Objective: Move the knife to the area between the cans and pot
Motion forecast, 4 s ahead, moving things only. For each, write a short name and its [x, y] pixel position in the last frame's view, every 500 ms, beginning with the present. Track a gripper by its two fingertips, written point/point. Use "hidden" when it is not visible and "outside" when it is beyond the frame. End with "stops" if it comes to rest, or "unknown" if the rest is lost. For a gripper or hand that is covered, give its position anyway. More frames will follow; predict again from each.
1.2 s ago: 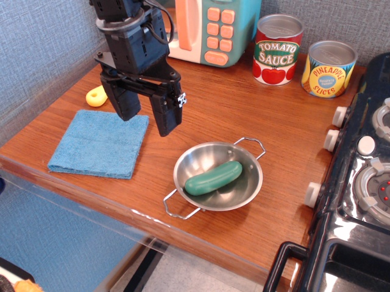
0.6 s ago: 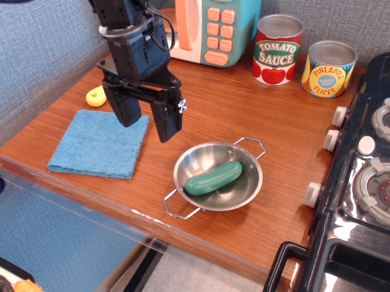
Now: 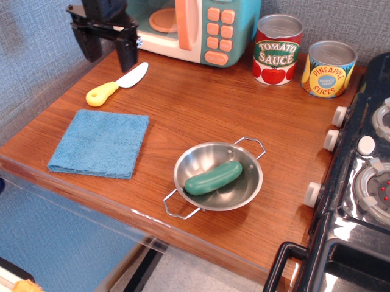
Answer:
toy knife with yellow handle: [118, 85] [117, 84] [116, 84] [124, 80] [175, 73] [226, 66] [253, 113] [253, 119] [253, 123]
green toy cucumber: [213, 178] [213, 178] [213, 178] [213, 178] [213, 178] [213, 178] [214, 178] [218, 180] [222, 181]
black robot gripper: [93, 60]/[127, 70] [84, 77]/[118, 87] [73, 96]/[106, 103] [88, 95]/[110, 100] [136, 91]/[161, 97] [185, 87]/[212, 94] [218, 133]/[246, 139] [216, 121]/[255, 129] [208, 87]/[255, 98]

